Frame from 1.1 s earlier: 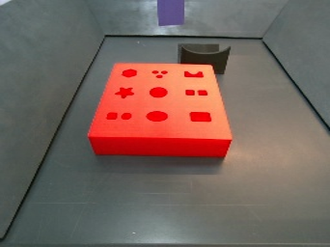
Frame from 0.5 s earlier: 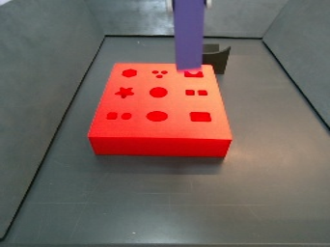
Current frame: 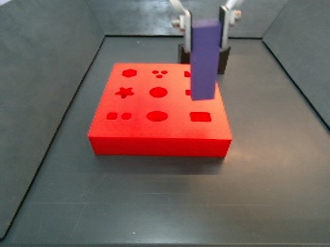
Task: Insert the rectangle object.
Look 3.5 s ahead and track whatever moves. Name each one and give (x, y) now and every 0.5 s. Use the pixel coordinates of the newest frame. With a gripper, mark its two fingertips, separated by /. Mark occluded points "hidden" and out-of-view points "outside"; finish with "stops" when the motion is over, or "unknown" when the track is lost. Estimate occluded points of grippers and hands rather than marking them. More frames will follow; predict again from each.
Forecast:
purple rectangular block: (205, 60) (215, 81) (210, 81) (207, 86) (204, 91) (203, 99) (206, 110) (200, 115)
gripper: (219, 45)/(188, 48) (228, 69)/(201, 71) (223, 72)/(197, 73) (220, 76)/(195, 77) (217, 82)/(192, 82) (213, 91)/(189, 91) (218, 103)/(195, 103) (212, 108)/(189, 107)

